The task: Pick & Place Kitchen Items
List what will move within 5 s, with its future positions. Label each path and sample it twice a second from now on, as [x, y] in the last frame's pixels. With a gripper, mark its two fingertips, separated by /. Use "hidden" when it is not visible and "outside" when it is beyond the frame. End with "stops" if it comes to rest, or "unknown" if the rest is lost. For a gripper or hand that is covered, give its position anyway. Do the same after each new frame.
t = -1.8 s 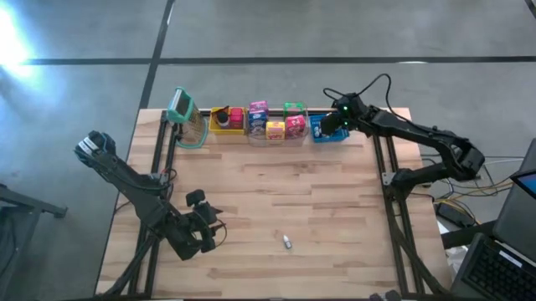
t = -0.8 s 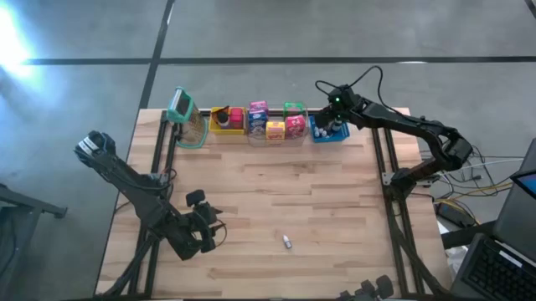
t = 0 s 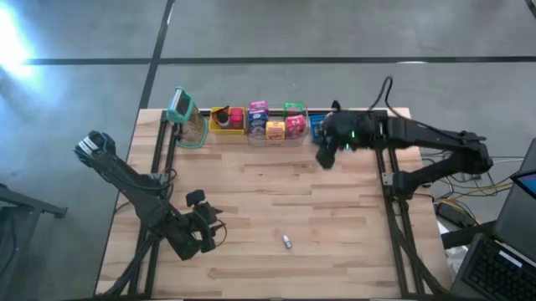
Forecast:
small white bottle: [287, 242] [287, 242] [287, 242] [287, 242] hidden hidden hidden hidden hidden hidden [266, 225]
robot's left gripper: [222, 212]/[225, 224] [223, 212]/[225, 224] [224, 209]/[225, 221] [226, 208]/[228, 220] [226, 209]/[229, 221] [226, 210]/[229, 221] [226, 211]/[229, 222] [226, 211]/[229, 222] [226, 211]/[229, 223] [232, 207]/[236, 218] [248, 215]/[247, 228]
robot's right gripper: [313, 139]/[316, 133] [316, 209]/[318, 205] [294, 251]/[297, 246] [284, 253]/[290, 247] [280, 247]/[285, 242] [286, 242]/[292, 237] [283, 241]/[288, 237] [283, 241]/[289, 236] [287, 240]/[289, 238] [288, 224]/[290, 222] [266, 224]/[268, 220]

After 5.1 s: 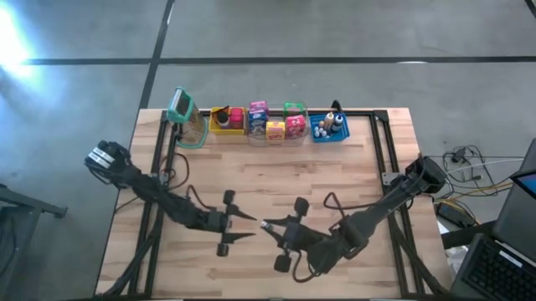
small white bottle: [266, 225] [267, 234] [267, 235] [267, 235] [266, 236] [266, 236] [266, 233] [265, 230] [264, 230] [265, 229] [267, 226]
robot's left gripper: [255, 219]/[253, 233] [271, 225]/[269, 239] [274, 230]/[270, 245] [277, 230]/[273, 244] [276, 233]/[273, 242] [276, 234]/[274, 241] [276, 235]/[274, 242] [271, 224]/[270, 230] [270, 227]/[269, 233] [272, 226]/[271, 233] [275, 224]/[274, 231]
robot's right gripper: [263, 225]/[265, 221] [264, 234]/[265, 230] [264, 235]/[265, 230] [264, 235]/[265, 230] [263, 236]/[264, 232] [263, 237]/[264, 231] [268, 238]/[270, 227] [276, 241]/[278, 227] [273, 233]/[276, 221] [269, 231]/[272, 219] [269, 227]/[271, 222]

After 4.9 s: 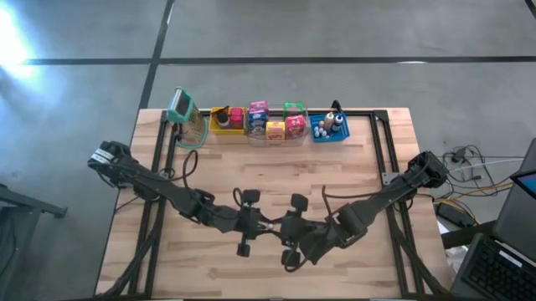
robot's left gripper: [275, 225]/[274, 231] [275, 224]/[274, 231] [261, 206]/[261, 221] [246, 189]/[250, 203] stops
robot's right gripper: [269, 228]/[271, 221] [270, 226]/[270, 222] [282, 218]/[283, 215] [314, 171]/[316, 169] [332, 138]/[334, 137] [334, 127]/[336, 126] [335, 128]/[338, 127] [334, 131]/[337, 131] [334, 131]/[337, 131] [333, 129]/[339, 128] [333, 122]/[337, 121]

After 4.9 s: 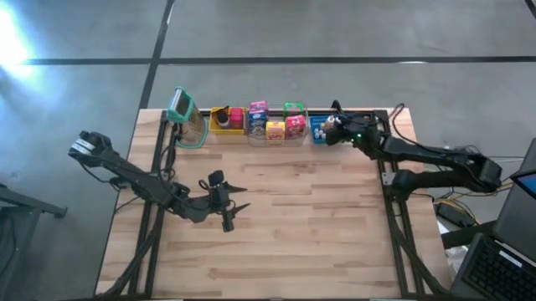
robot's left gripper: [246, 189]/[250, 203] [246, 189]/[250, 203] [248, 191]/[249, 205] [231, 173]/[232, 186] [222, 166]/[225, 178] [221, 168]/[224, 180] [221, 168]/[224, 180] [222, 176]/[222, 188] [214, 178]/[212, 191] stops
robot's right gripper: [334, 121]/[339, 120] [325, 156]/[325, 156] [335, 173]/[335, 173] [338, 169]/[338, 169] stops

